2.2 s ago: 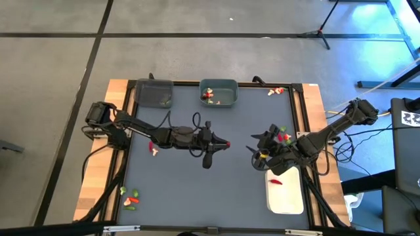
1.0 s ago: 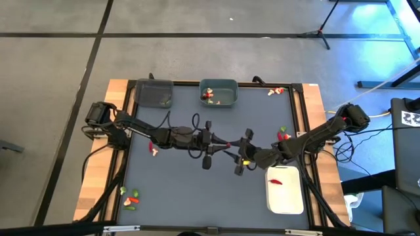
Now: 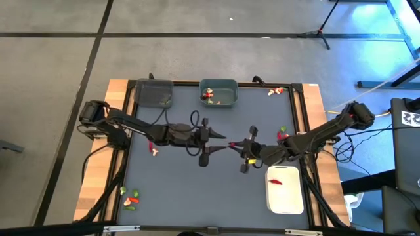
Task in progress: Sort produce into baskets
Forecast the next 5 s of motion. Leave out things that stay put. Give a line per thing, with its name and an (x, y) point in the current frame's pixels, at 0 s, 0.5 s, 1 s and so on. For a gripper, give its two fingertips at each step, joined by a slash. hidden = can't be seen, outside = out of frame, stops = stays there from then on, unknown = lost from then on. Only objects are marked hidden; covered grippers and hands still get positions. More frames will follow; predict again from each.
red chili pepper: (232, 144) (252, 164) (270, 180) (277, 179) (277, 174) stops
red chili pepper: (276, 182) hidden hidden (275, 190) stops
red chili pepper: (280, 136) (280, 136) (280, 136) (280, 136) (280, 136) hidden hidden hidden hidden (266, 142) (271, 167)
robot's left gripper: (226, 139)/(226, 148) (214, 135)/(213, 144) (208, 136)/(208, 144) (208, 134)/(209, 142) stops
robot's right gripper: (229, 146)/(229, 145) (246, 163)/(246, 161) (274, 188)/(274, 187) (280, 188)/(280, 185) (280, 189)/(280, 182) (276, 147)/(281, 141) (277, 138)/(282, 134) (277, 139)/(281, 137) (273, 134)/(274, 133) (268, 142)/(269, 141) (274, 174)/(274, 173)

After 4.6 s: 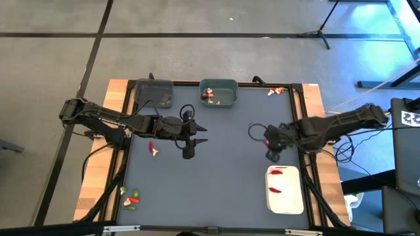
red chili pepper: (266, 142) (272, 174) (276, 186) hidden hidden hidden hidden (276, 176) stops
red-capped mushroom: (155, 151) (155, 151) (155, 151) (155, 151) (155, 151) hidden hidden hidden hidden hidden (201, 119)
robot's left gripper: (207, 131)/(208, 140) (207, 131)/(208, 139) (207, 131)/(208, 139) (207, 131)/(208, 139) (206, 131)/(207, 140) (181, 140)/(183, 147) (157, 147)/(160, 153) (153, 149)/(157, 155) (156, 152)/(157, 154) (178, 147)/(179, 149) (201, 122)/(202, 124)
robot's right gripper: (268, 148)/(268, 147) (276, 179)/(276, 178) (278, 189)/(278, 188) (276, 184)/(277, 179) (268, 185)/(268, 176) (256, 167)/(258, 158) (250, 155)/(254, 147) (248, 156)/(252, 148) stops

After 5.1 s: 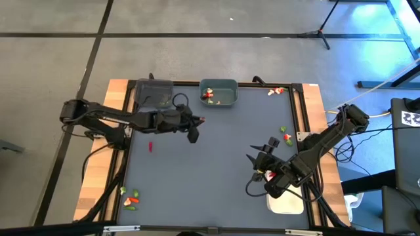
red-capped mushroom: (201, 119) (207, 106) (210, 93) hidden (211, 99) stops
robot's left gripper: (204, 119)/(204, 121) (208, 105)/(210, 107) (212, 93)/(214, 95) (208, 89)/(211, 91) (204, 90)/(209, 95) (176, 110)/(180, 115) (160, 129)/(165, 133) (148, 140)/(153, 142) (146, 146)/(151, 147) (148, 146)/(151, 148) (153, 145)/(153, 146)

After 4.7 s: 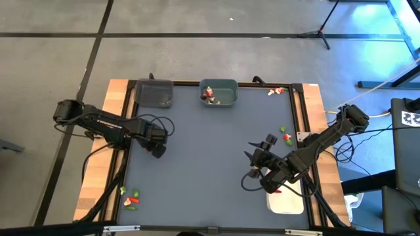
red chili pepper: hidden hidden (208, 140) (220, 146) (221, 148) (223, 150) (226, 152) (252, 174) (274, 175) hidden hidden
robot's left gripper: (150, 147)/(151, 147) (159, 144)/(160, 145) (200, 138)/(200, 139) (222, 147)/(222, 149) (226, 150)/(225, 152) (226, 151)/(225, 153) (226, 145)/(225, 155) (224, 144)/(224, 154) (224, 142)/(224, 152) (224, 143)/(224, 153) (224, 134)/(224, 144)
robot's right gripper: (245, 152)/(249, 144) (246, 155)/(249, 147) (244, 157)/(247, 149) (233, 151)/(236, 142) (221, 158)/(223, 149) (221, 153)/(221, 152) (226, 154)/(226, 153) (253, 176)/(252, 175) (280, 181)/(280, 181) (282, 183)/(283, 178) (278, 159)/(282, 151)

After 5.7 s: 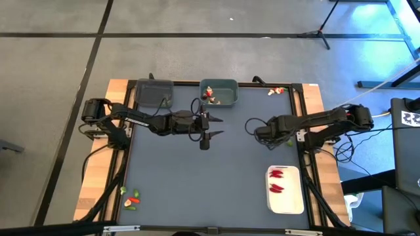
red-capped mushroom: hidden hidden hidden hidden (241, 138) (229, 143) (226, 142) (224, 141) (220, 132) (216, 113) (213, 93)
robot's left gripper: (223, 122)/(224, 132) (223, 117)/(223, 127) (222, 117)/(223, 126) (222, 117)/(223, 126) (222, 129)/(222, 139) (226, 140)/(224, 150) (225, 145)/(224, 151) (224, 147)/(224, 147) (217, 136)/(217, 137) (211, 109)/(211, 110) (212, 95)/(213, 96)
robot's right gripper: (279, 139)/(286, 134) (282, 139)/(289, 135) (285, 140)/(287, 138) (269, 135)/(269, 134) (237, 138)/(237, 137) (228, 148)/(228, 147) (224, 148)/(224, 147) (224, 146)/(223, 144) (228, 150)/(227, 143) (231, 143)/(233, 137) (231, 142)/(234, 135)

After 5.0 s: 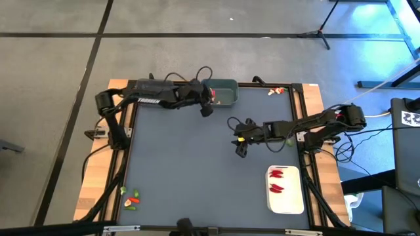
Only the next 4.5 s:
robot's left gripper: (212, 95)/(213, 96) (209, 90)/(211, 93) (204, 97)/(206, 103) (182, 127)/(182, 134) (162, 159)/(161, 166) (154, 173)/(151, 179) (145, 184)/(141, 190) (139, 192)/(134, 198) (140, 194)/(139, 196) (153, 175)/(152, 177)

